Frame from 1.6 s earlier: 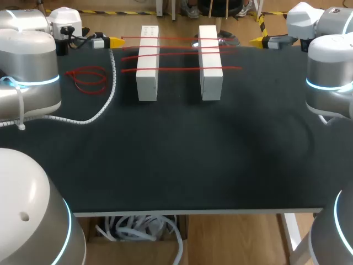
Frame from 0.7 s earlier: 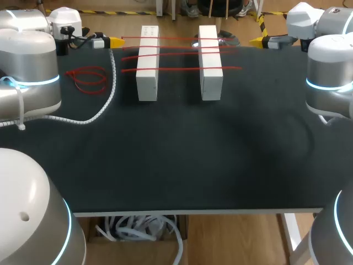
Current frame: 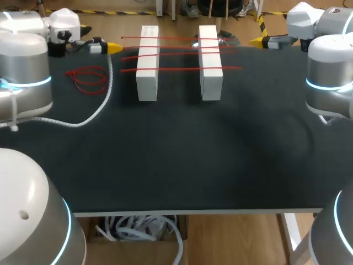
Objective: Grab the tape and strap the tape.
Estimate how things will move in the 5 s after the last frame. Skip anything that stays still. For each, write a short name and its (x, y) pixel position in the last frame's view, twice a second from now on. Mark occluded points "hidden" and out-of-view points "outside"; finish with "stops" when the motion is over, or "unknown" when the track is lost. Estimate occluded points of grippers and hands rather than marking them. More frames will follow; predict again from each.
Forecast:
robot's left gripper: (105, 37) (98, 52) (100, 54) (103, 57) (106, 62) (111, 66) (117, 68) (121, 70) stops

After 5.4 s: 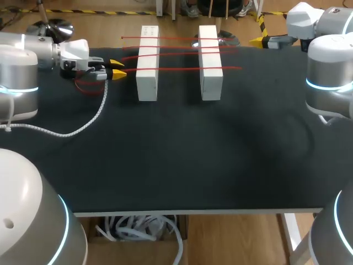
red strap: (181, 69) (181, 69) (181, 68) (179, 67) (178, 59) (178, 51) (179, 41) (181, 23) (181, 17) (183, 16) (185, 15)
robot's left gripper: (121, 69) (124, 70) (123, 70) (120, 65) (120, 52) (118, 39) (118, 29) (119, 19) (119, 15) (118, 14) (119, 10)

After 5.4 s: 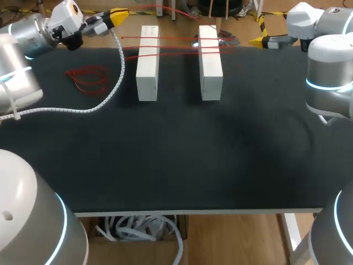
robot's right gripper: (267, 29) (267, 29) (267, 29) (276, 27) (277, 28) (275, 31) (278, 28) (277, 26) (280, 20) (281, 15) (276, 19)

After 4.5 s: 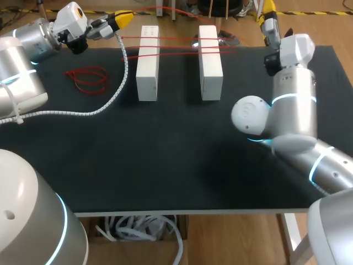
robot's right gripper: (281, 15) (276, 19) (272, 20) (273, 19) (270, 19) (262, 34) (258, 36) (254, 30) (254, 30) (252, 31) (248, 34)

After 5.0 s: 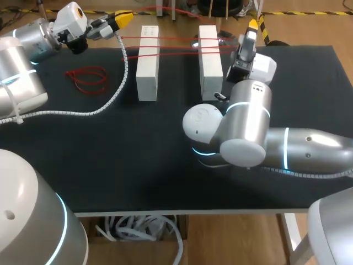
red strap: (190, 14) (191, 14) (192, 13) (192, 14) (192, 16) (192, 17) (192, 21) (191, 28) (190, 36) (190, 38) (190, 45)
robot's left gripper: (128, 15) (128, 15) (128, 15) (128, 15) (128, 15) (128, 16) (125, 11) (129, 6) (130, 14) (132, 10) (141, 14)

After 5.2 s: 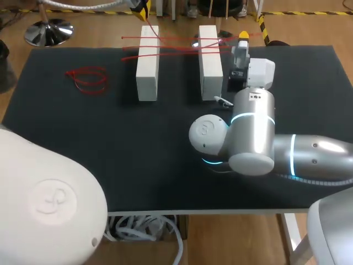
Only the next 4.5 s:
red strap: (190, 50) (192, 54) (194, 57) (196, 55) (197, 56) (198, 54) (199, 53) (200, 52) (201, 50) (202, 46)
robot's left gripper: (146, 14) (155, 20) (157, 20) (153, 22) (155, 23) (154, 24) (154, 21) stops
robot's right gripper: (244, 37) (245, 38) (247, 39) (250, 38) (251, 38) (252, 38) (254, 37) (254, 37) (254, 36) (259, 29)

